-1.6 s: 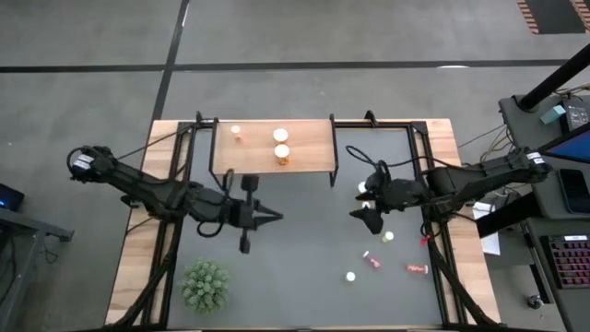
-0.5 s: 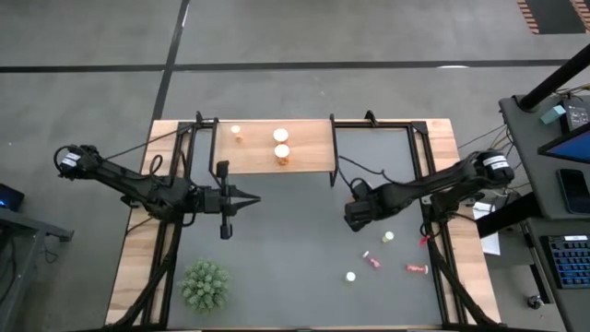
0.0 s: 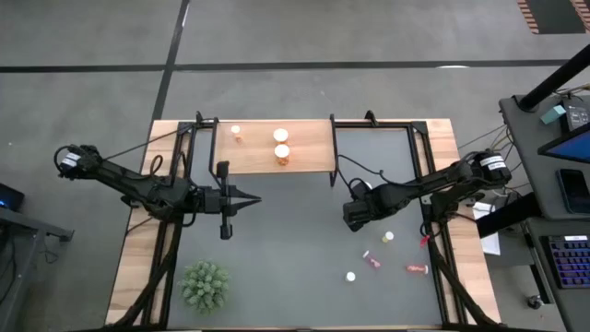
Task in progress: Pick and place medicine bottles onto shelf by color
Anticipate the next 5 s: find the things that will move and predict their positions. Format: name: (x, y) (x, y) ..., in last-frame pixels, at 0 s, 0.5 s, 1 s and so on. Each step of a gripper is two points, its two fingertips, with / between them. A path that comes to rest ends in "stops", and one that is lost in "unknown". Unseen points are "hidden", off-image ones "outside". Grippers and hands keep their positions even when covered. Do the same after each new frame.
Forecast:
small pink bottle: hidden hidden hidden (320, 179) hidden hidden hidden hidden hidden (315, 157) (315, 157)
robot's left gripper: (261, 199)/(261, 199) (261, 199)/(261, 199) (261, 199)/(261, 199) (261, 199)/(261, 199) (261, 199)/(261, 199) (261, 199)/(261, 199) (261, 199)/(261, 199) (261, 199)/(261, 199) (261, 198)/(261, 198) (289, 215)/(289, 215) (319, 262)/(319, 262)
robot's right gripper: (360, 210)/(367, 205) (361, 210)/(366, 206) (333, 208)/(336, 203) (316, 168)/(317, 162) (313, 159)/(314, 153) (315, 157)/(316, 151) (315, 158)/(317, 151) (314, 154)/(317, 145) (333, 184)/(335, 176) (346, 217)/(345, 207) (363, 218)/(360, 208)

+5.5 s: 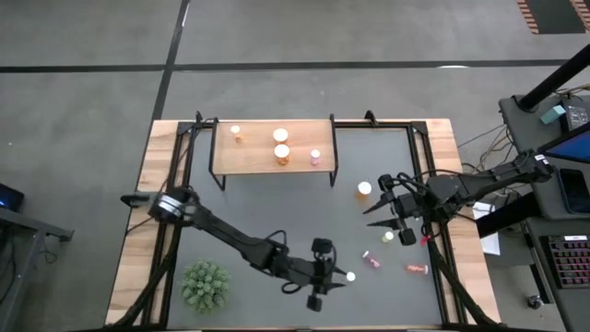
small yellow bottle: (350, 277) (350, 277) (350, 277) (334, 258) (293, 211) (252, 163) (240, 153) (235, 152) stops
robot's left gripper: (346, 274)/(345, 283) (351, 269)/(350, 285) (351, 272)/(351, 282) (350, 271)/(350, 278) (304, 206)/(307, 213) (247, 154)/(252, 157) (235, 145)/(241, 147) stops

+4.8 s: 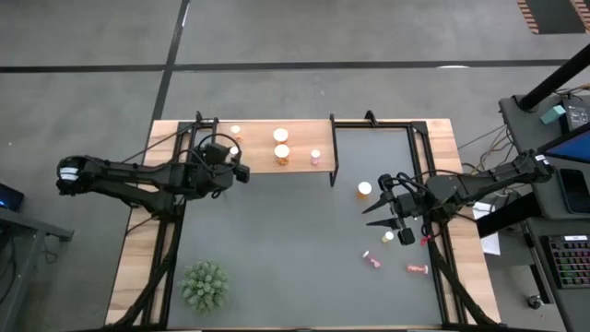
large orange bottle: (363, 191) (363, 191) (363, 191) (363, 191) (363, 191) (363, 191) (363, 191) (363, 191) (362, 192) (367, 185) (363, 155)
robot's left gripper: (232, 147)/(240, 151) (231, 144)/(241, 149) (246, 139)/(255, 146) (277, 177)/(280, 191) (268, 185)/(270, 201) (254, 165)/(258, 179) stops
robot's right gripper: (366, 224)/(362, 214) (366, 224)/(362, 214) (366, 224)/(362, 214) (365, 220)/(362, 211) (360, 187)/(363, 180) (369, 174)/(373, 167) (368, 184)/(373, 170) (364, 195)/(370, 180) (359, 195)/(365, 182) (361, 192)/(366, 182) (364, 162)/(370, 150)

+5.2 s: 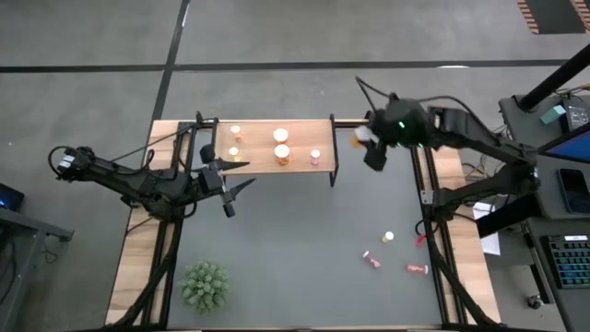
large orange bottle: (360, 136) (320, 114) (295, 115) (290, 120) (289, 126) (291, 126) (291, 126) (288, 127) (284, 127) stops
robot's right gripper: (358, 142)/(364, 129) (321, 119)/(324, 105) (295, 116)/(297, 104) (288, 123)/(290, 111) (289, 128)/(291, 116) (290, 126)/(292, 110) (303, 120)/(304, 112) (294, 119)/(294, 117) (292, 120)/(292, 118) (289, 117)/(289, 116) (295, 133)/(296, 131)

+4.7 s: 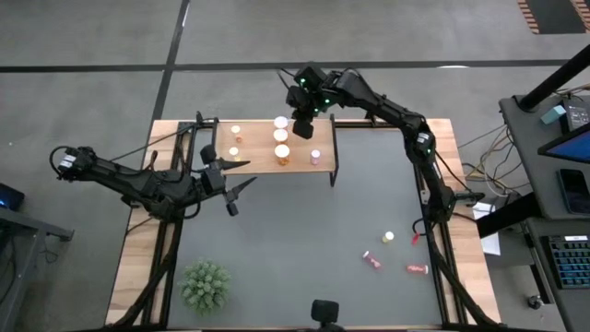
small yellow bottle: (387, 237) (387, 237) (387, 237) (387, 237) (387, 237) hidden hidden hidden hidden hidden (338, 219)
robot's left gripper: (251, 162)/(256, 176) (255, 165)/(260, 178) (255, 164)/(260, 178) (255, 164)/(260, 178) (256, 165)/(261, 178) (256, 169)/(261, 183) (256, 181)/(259, 195) (256, 181)/(259, 195) (256, 181)/(259, 195) (257, 182)/(261, 196) (272, 198)/(275, 212)
robot's right gripper: (292, 117)/(293, 115) (293, 146)/(293, 144) (292, 155)/(292, 153) (290, 153)/(290, 152) (311, 180)/(311, 180) (353, 233)/(353, 233) (390, 239)/(397, 234) (385, 242)/(398, 235) (384, 240)/(390, 236) (375, 234)/(379, 230) (337, 222)/(339, 216)

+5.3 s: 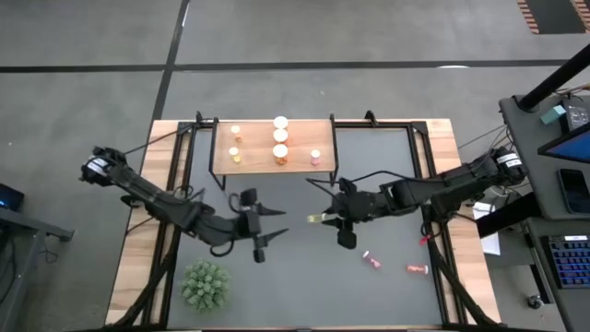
small yellow bottle: (317, 219) (310, 220) (301, 221) (295, 217) (266, 186) (240, 160) (231, 151) stops
robot's left gripper: (285, 213)/(288, 228) (299, 213)/(301, 226) (300, 216)/(301, 226) (298, 213)/(298, 219) (264, 174)/(266, 178) (246, 158)/(249, 163) (237, 144)/(241, 149) stops
robot's right gripper: (322, 221)/(323, 215) (314, 222)/(313, 216) (304, 224)/(304, 217) (295, 221)/(294, 208) (293, 188)/(293, 170) (281, 161)/(281, 142) (246, 150)/(245, 133) (232, 153)/(231, 137) (233, 155)/(232, 139) (232, 155)/(230, 142) (232, 152)/(231, 144)

